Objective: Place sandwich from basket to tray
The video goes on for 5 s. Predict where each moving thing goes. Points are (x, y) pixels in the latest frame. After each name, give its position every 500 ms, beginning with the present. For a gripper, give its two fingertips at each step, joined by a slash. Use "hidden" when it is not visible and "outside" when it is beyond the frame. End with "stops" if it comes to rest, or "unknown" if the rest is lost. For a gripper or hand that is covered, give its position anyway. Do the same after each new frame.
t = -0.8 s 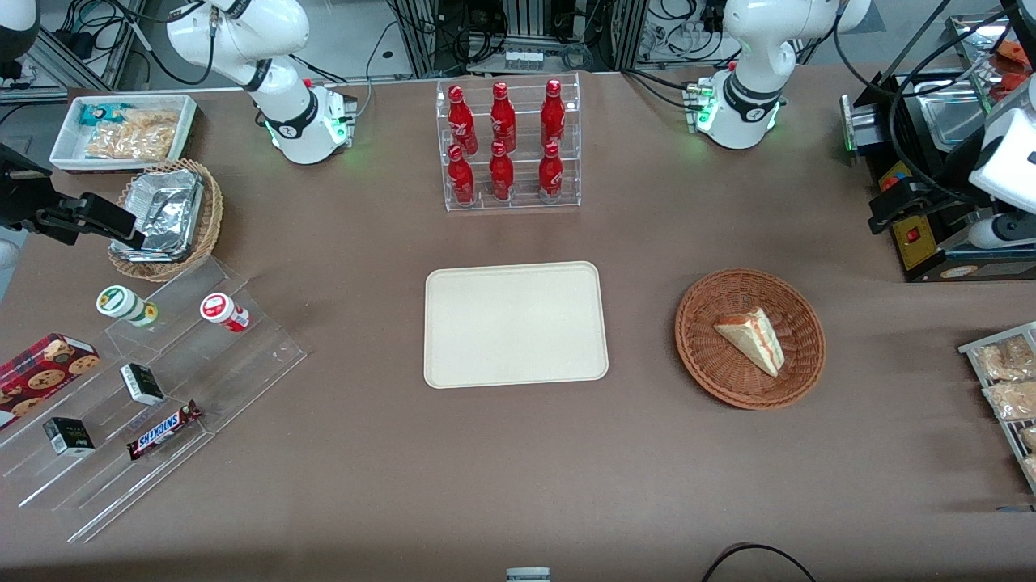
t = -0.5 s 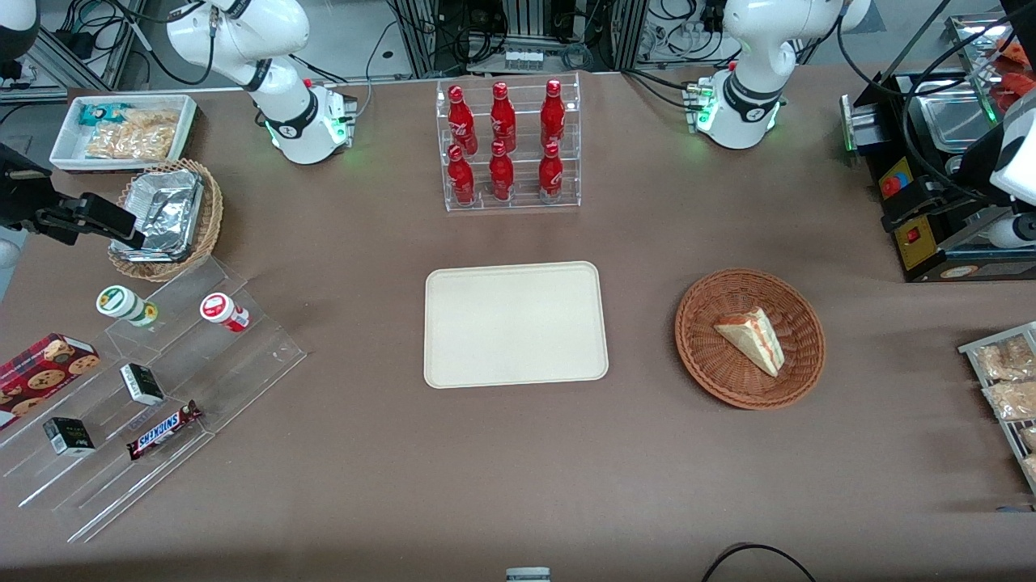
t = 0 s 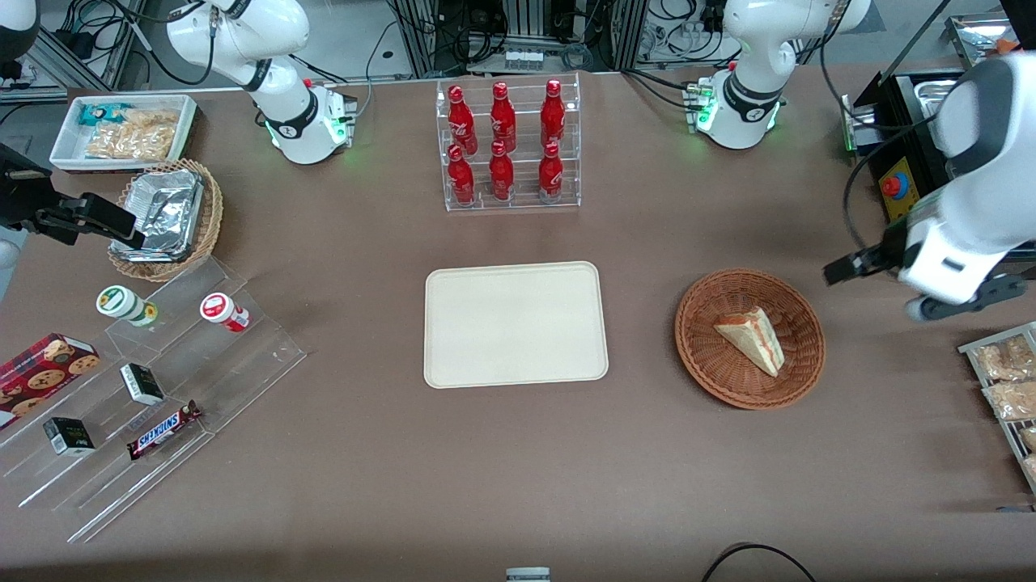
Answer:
triangular sandwich: (751, 339) (751, 339) (751, 339) (752, 343) (752, 342) (685, 326) (560, 315) (517, 316) stops
gripper: (833, 276)/(887, 259) (772, 326)/(801, 292) (751, 333)/(776, 301) (737, 341)/(757, 314) (760, 331)/(767, 322) (672, 298)/(681, 293) (535, 287)/(542, 286) (513, 298)/(520, 297) (495, 299)/(525, 295) (608, 265)/(661, 241) (749, 253)/(807, 231)

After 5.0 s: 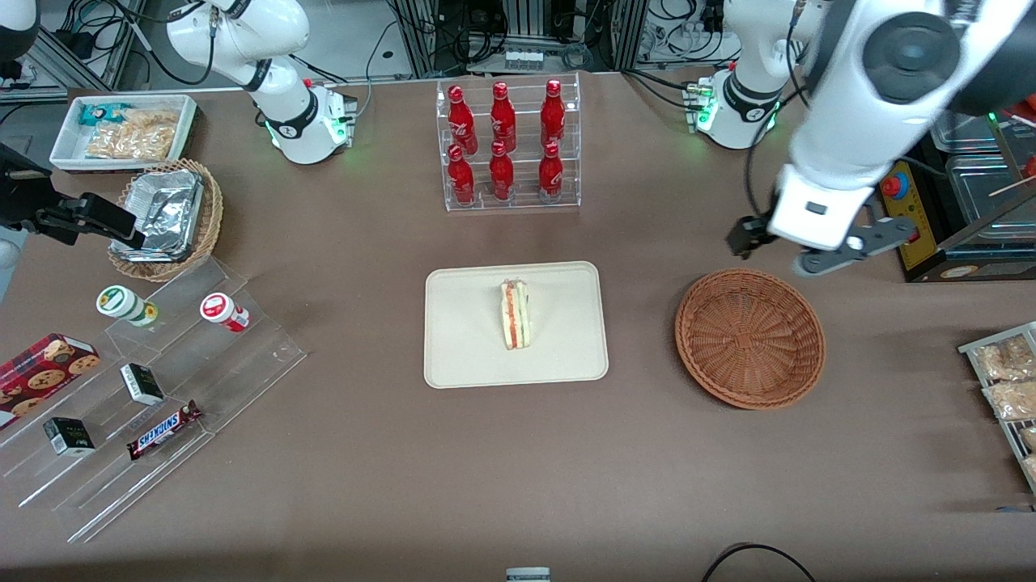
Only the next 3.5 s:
gripper: (741, 253)/(799, 230) (821, 257)/(880, 243) (820, 257)/(879, 244) (819, 261)/(878, 247) (822, 260)/(883, 252) (832, 252)/(895, 245) (858, 234)/(923, 227) (872, 231)/(937, 224)

